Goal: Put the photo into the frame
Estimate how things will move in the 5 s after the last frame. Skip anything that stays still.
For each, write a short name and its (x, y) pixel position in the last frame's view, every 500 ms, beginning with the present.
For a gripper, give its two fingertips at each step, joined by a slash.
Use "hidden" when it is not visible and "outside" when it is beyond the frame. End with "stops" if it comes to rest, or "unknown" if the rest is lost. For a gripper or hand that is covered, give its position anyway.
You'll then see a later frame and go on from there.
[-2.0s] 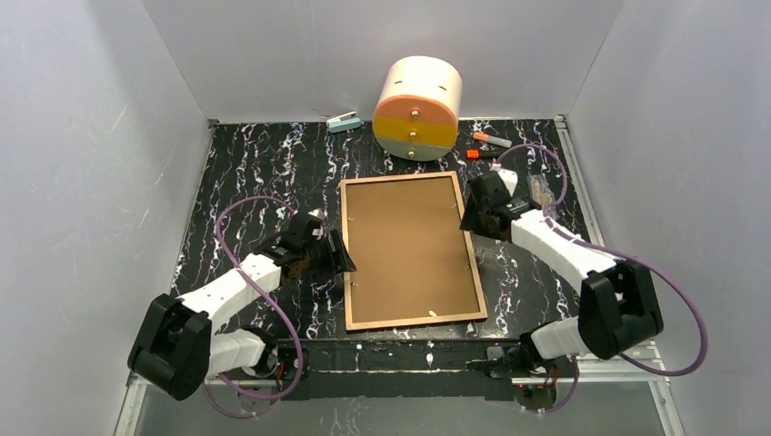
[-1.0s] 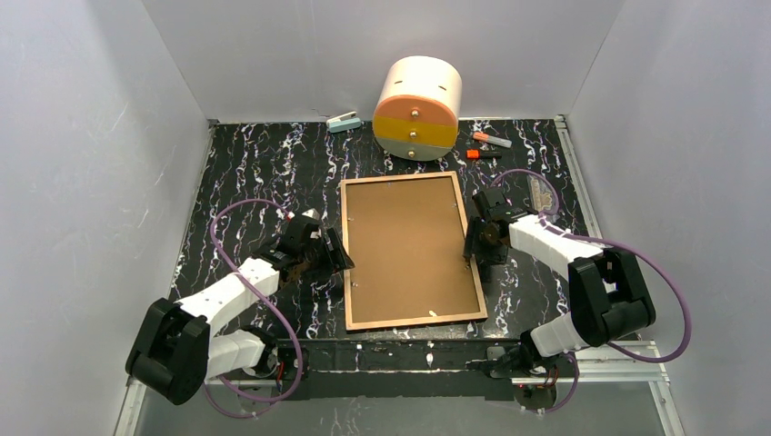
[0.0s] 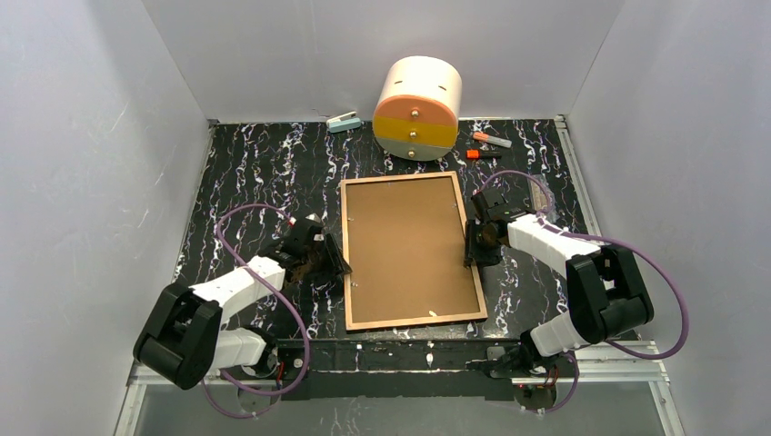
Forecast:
robot's left gripper: (339, 276)/(350, 270) (343, 275)/(348, 272) (343, 275)/(348, 271) (343, 275)/(348, 271) (343, 275)/(348, 271) (343, 275)/(348, 271) (340, 275)/(347, 271) (320, 270)/(336, 260) (307, 278)/(323, 264) (309, 290)/(323, 276) (329, 286)/(346, 272)
robot's right gripper: (465, 263)/(479, 265) (468, 266)/(480, 268) (465, 267)/(481, 271) (465, 261)/(481, 265) (468, 262)/(477, 264) (468, 264)/(476, 265) (464, 260)/(483, 263) (404, 225)/(427, 226) (335, 239)/(356, 235) (341, 244)/(352, 242) (344, 245)/(346, 245)

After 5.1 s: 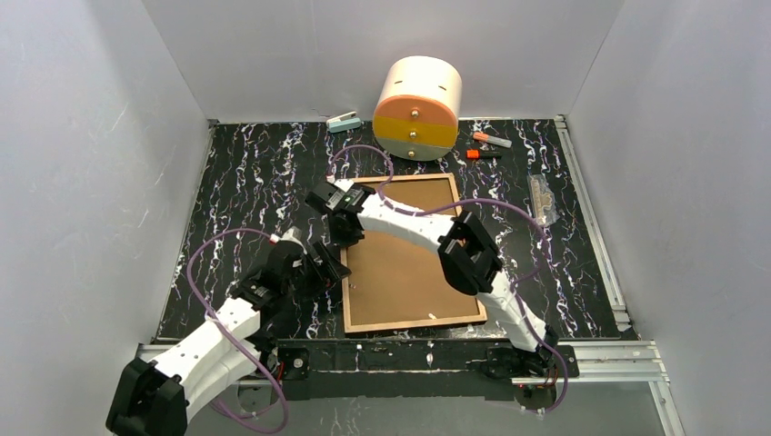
picture frame with landscape photo: (406, 248) (404, 244) (393, 236) (371, 223) (325, 202) (315, 194) (318, 194) (327, 195) (351, 206) (374, 220) (383, 235)
robot's left gripper: (331, 285)/(349, 271) (354, 262)/(364, 254) (361, 261)/(363, 258) (333, 217)/(338, 215) (308, 182)/(314, 182) (306, 175)/(312, 176) (313, 176)/(319, 177) (318, 175)/(337, 178) (322, 171)/(355, 179) (320, 190)/(354, 188) (306, 220)/(338, 210)
robot's right gripper: (342, 245)/(345, 245) (339, 233)/(343, 232) (333, 227)/(356, 227) (370, 171)/(400, 174) (386, 188)/(416, 191) (368, 180)/(396, 190) (331, 144)/(355, 158) (321, 142)/(345, 155) (378, 164)/(395, 175) (417, 190)/(423, 195) (434, 218)/(438, 223)

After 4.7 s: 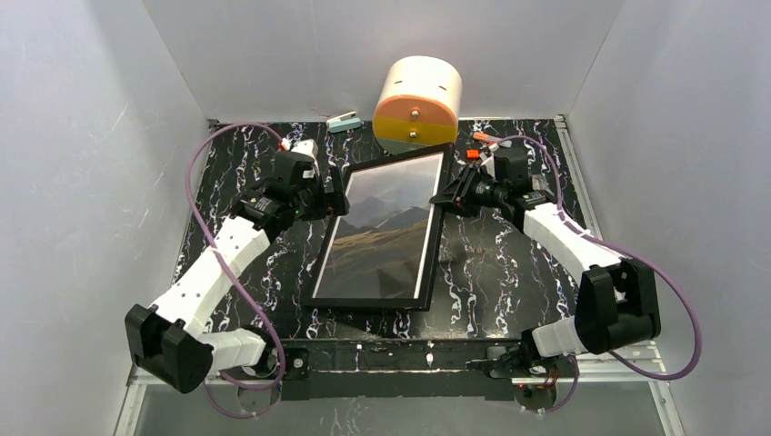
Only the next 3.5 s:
picture frame with landscape photo: (381, 225) (385, 244) (387, 254) (386, 251) (383, 248) stops
robot's left gripper: (314, 210)/(348, 203) (301, 239)/(333, 228) (307, 244)/(336, 233) (308, 250)/(337, 238) (322, 255)/(334, 250) (308, 255)/(323, 248) (276, 213)/(310, 199) (228, 198)/(267, 184)
robot's right gripper: (430, 199)/(435, 205) (438, 230)/(443, 235) (441, 242)/(450, 251) (446, 232)/(464, 246) (446, 244)/(451, 250) (441, 227)/(450, 236) (490, 189)/(517, 205) (573, 173)/(610, 197)

